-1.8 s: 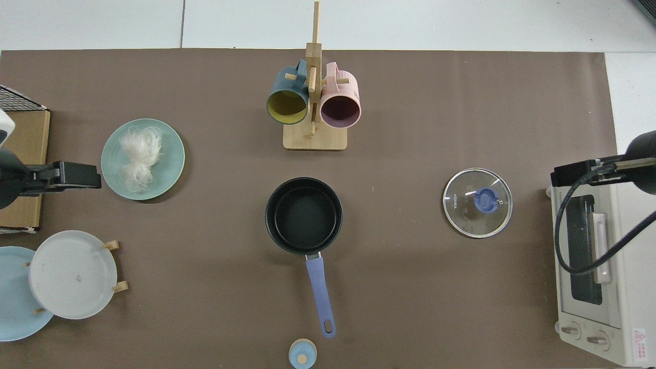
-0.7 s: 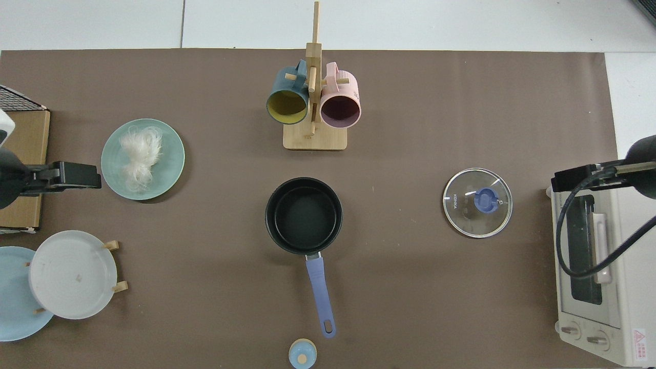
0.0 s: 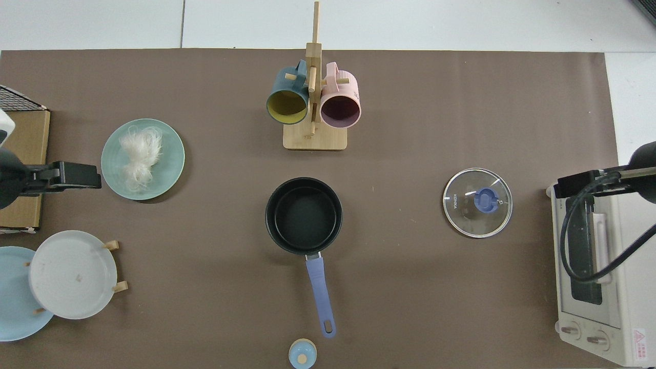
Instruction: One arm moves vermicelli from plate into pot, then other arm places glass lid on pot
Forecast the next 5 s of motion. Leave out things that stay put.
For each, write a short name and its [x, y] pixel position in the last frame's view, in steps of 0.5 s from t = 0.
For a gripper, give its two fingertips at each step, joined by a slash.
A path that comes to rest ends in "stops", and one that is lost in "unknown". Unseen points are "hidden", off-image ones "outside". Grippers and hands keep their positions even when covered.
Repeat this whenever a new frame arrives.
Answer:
glass lid with blue knob: [478, 203] [478, 203] [478, 203] [478, 203] [478, 203] [478, 203] [483, 195] [505, 191] [506, 195] [498, 195] [482, 194]
robot's left gripper: [96, 182]/[37, 189] [96, 182]/[37, 189] [96, 182]/[37, 189] [96, 182]/[37, 189] [96, 182]/[37, 189] [97, 182]/[39, 189] [93, 195]/[44, 202] [119, 159]/[77, 167] [144, 160]/[105, 166] [160, 152]/[123, 158] [154, 147]/[116, 153]
robot's right gripper: [620, 187]/[563, 192] [592, 170]/[540, 174] [548, 177]/[503, 181] [519, 193]/[480, 196] [503, 199]/[468, 201] [499, 203]/[469, 205] [494, 195]/[477, 195] [519, 192]/[500, 192] [523, 197]/[503, 198] [514, 196]/[494, 198] [498, 195]/[478, 195]

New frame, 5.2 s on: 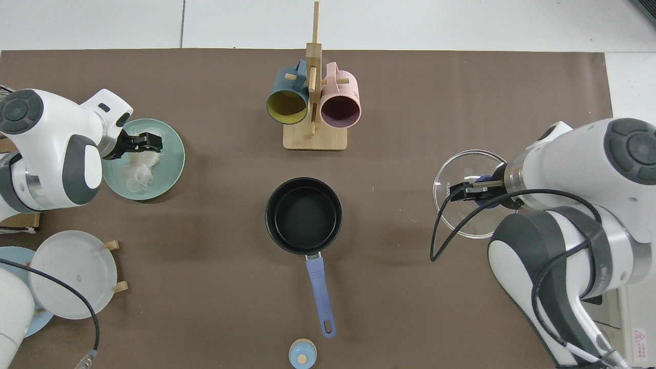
white vermicelli bundle: [140, 160] [139, 167] [136, 174] [182, 175] [262, 195] [304, 220] [306, 222] [306, 217] [306, 215] [306, 215] hidden
glass lid with blue knob: [477, 194] [462, 197] [458, 198] [453, 198] [445, 199] [446, 199] [446, 199] [444, 201] [441, 200] [391, 208] [321, 213]
robot's left gripper: [157, 149]/[120, 154] [155, 153]/[131, 155] [150, 161]/[131, 163] [192, 151]/[171, 157] [284, 170]/[262, 175] [311, 197]/[290, 200] [315, 208]/[295, 211] [318, 206]/[292, 211] [297, 176]/[255, 187] [212, 167]/[160, 179] [111, 178]/[55, 186]
robot's right gripper: [491, 195]/[470, 196] [476, 199]/[455, 199] [472, 199]/[452, 199] [465, 201]/[445, 201] [459, 201]/[439, 200] [460, 201]/[440, 200] [461, 201]/[440, 200] [459, 202]/[438, 201] [456, 202]/[435, 201] [403, 212]/[383, 208] [334, 208]/[315, 200]

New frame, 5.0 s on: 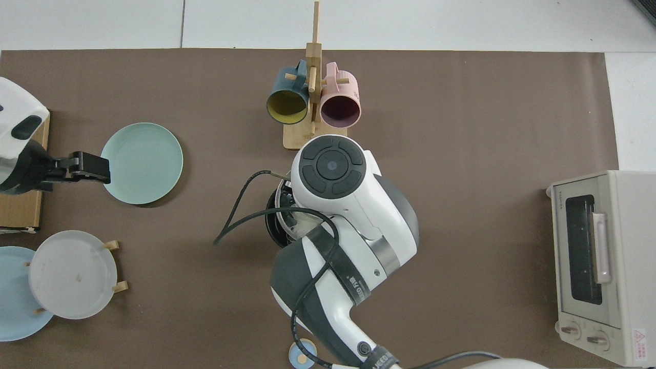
glass lid with blue knob: [315, 213] [307, 212] stops
robot's left gripper: [106, 178]/[51, 186] [101, 176]/[48, 184] [95, 177]/[41, 183] [87, 179]/[32, 183] stops
robot's right gripper: [331, 207]/[312, 198] [317, 207]/[300, 199] [310, 213]/[294, 205] [309, 217]/[293, 209] [314, 219]/[297, 212] [320, 221]/[292, 208] [326, 212]/[289, 193] [385, 179]/[343, 161] [457, 162]/[412, 150] [509, 156]/[459, 155] [574, 164]/[519, 169]

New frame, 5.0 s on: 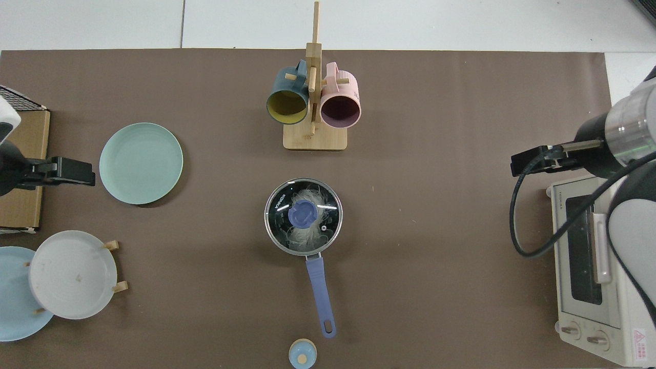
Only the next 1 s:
robot's right gripper: [575, 164]/[520, 169] [624, 164]/[567, 173] [621, 169]/[565, 178]

